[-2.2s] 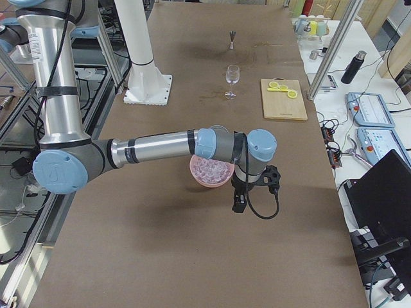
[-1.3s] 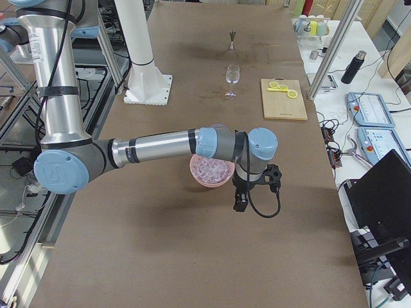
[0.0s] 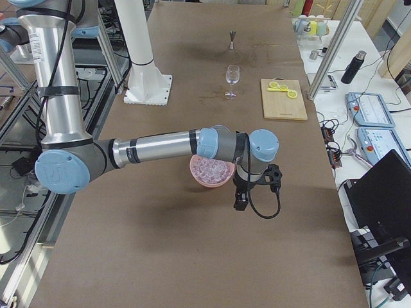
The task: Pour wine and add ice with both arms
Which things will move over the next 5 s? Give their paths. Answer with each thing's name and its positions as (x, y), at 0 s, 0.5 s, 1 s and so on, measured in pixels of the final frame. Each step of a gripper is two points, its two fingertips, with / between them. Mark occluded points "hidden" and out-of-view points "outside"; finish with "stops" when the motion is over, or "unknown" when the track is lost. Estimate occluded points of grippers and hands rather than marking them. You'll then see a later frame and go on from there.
robot's left gripper: outside outside outside outside/(233, 4) (227, 3)/(228, 7) (226, 7)/(227, 12) (221, 18)/(223, 24) (219, 26)/(220, 32) (222, 30)/(223, 36) (224, 35)/(225, 42) (226, 38)/(226, 45)
robot's right gripper: (236, 185)/(236, 207) (238, 182)/(239, 205) (240, 178)/(241, 200) stops

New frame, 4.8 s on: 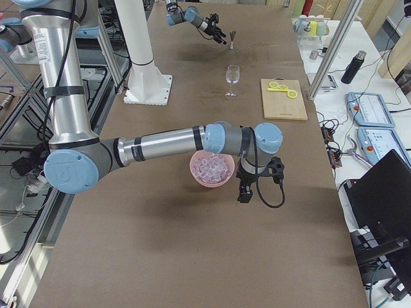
robot's left gripper: (225, 37)/(225, 44) (227, 37)/(227, 44) (228, 36)/(228, 44) (229, 39)/(229, 45) (229, 40)/(229, 46) (229, 39)/(230, 46) (230, 38)/(230, 45) (230, 38)/(231, 45) (233, 39)/(233, 46) stops

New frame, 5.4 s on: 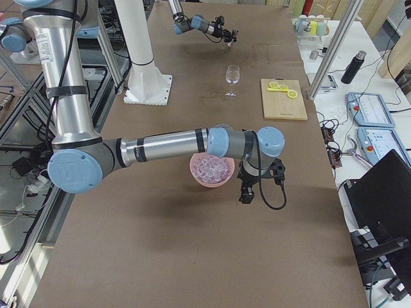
steel jigger: (232, 37) (236, 33) (236, 32) (236, 33) (236, 36) (233, 46) (233, 51) (231, 53) stops
robot's left gripper: (236, 40)/(236, 42) (239, 36)/(239, 37) (240, 35)/(240, 36) (240, 36)/(240, 37) (240, 40)/(239, 41) (235, 51)/(234, 52) (236, 57)/(235, 58) (235, 57)/(234, 58) (231, 61)/(229, 62) stops

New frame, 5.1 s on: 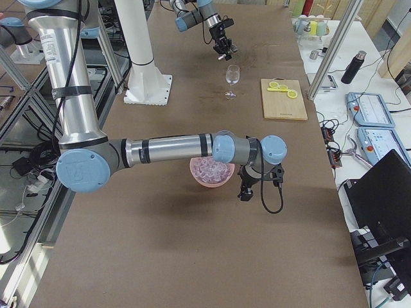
robot's right gripper: (239, 176)/(240, 197) (244, 167)/(246, 188) (245, 162)/(247, 182) (245, 163)/(247, 183) stops

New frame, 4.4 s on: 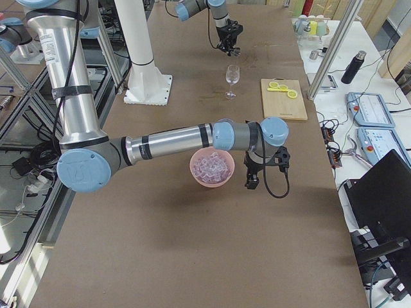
steel jigger: (230, 48) (229, 48) (229, 48) (229, 48) (230, 48) (230, 45) (232, 40) (240, 33) (249, 27) (247, 29) (243, 34)
robot's left gripper: (232, 54)/(229, 56) (231, 53)/(229, 55) (231, 51)/(228, 54) (230, 50)/(228, 52) (231, 50)/(228, 52) (230, 48)/(227, 50) (233, 45)/(231, 47) (243, 39)/(241, 41) (252, 31)/(251, 33) (254, 30)/(253, 32) (247, 38)/(246, 40)
robot's right gripper: (246, 165)/(247, 186) (246, 165)/(247, 186) (246, 166)/(247, 187) (246, 166)/(247, 187) (246, 166)/(247, 187) (246, 166)/(247, 187) (246, 165)/(247, 186) (248, 162)/(249, 183) (250, 156)/(253, 176) (252, 151)/(255, 171) (252, 147)/(253, 167)

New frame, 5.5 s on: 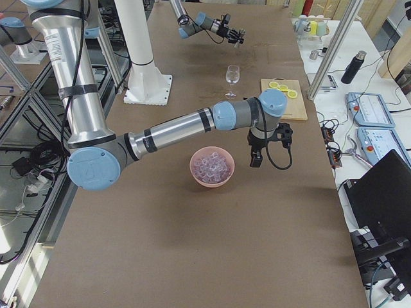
steel jigger: (239, 38) (238, 42) (237, 45) (236, 47) (235, 49) stops
robot's left gripper: (243, 42)/(242, 44) (241, 45)/(241, 47) (241, 47)/(240, 49) (239, 50)/(239, 52) (239, 51)/(238, 53) (239, 50)/(238, 54) (238, 48)/(237, 55) (236, 45)/(233, 53) (232, 36)/(229, 43) (239, 27)/(235, 33) (246, 16)/(244, 20)
robot's right gripper: (251, 146)/(252, 166) (251, 146)/(252, 166) (250, 146)/(252, 165) (250, 146)/(252, 166) (250, 146)/(252, 165) (250, 146)/(252, 165) (250, 146)/(252, 165) (251, 144)/(252, 163) (251, 143)/(252, 163) (246, 140)/(249, 159) (234, 139)/(235, 157)

